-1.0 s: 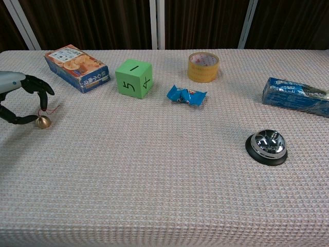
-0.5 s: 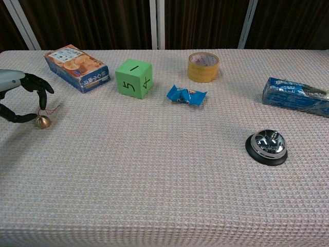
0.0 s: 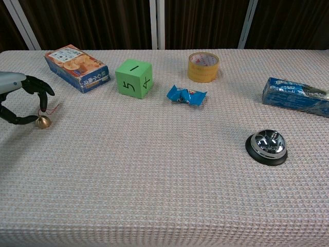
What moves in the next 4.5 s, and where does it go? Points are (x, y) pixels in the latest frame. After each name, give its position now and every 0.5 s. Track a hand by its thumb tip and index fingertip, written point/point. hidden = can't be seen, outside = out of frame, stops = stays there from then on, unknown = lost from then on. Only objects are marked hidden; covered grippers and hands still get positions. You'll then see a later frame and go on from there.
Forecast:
small brass bell with red string: (44, 122) (44, 122) (44, 122) (44, 122) (43, 122) (44, 122) (46, 110) (38, 105) (40, 118) (40, 122)
robot hand: (37, 117)/(43, 111) (39, 118)/(45, 112) (40, 119)/(43, 114) (39, 118)/(42, 115) (38, 118)/(40, 115) (38, 117)/(40, 114) (39, 105)/(39, 103) (30, 99)/(30, 97) (32, 113)/(33, 111) (33, 117)/(35, 115)

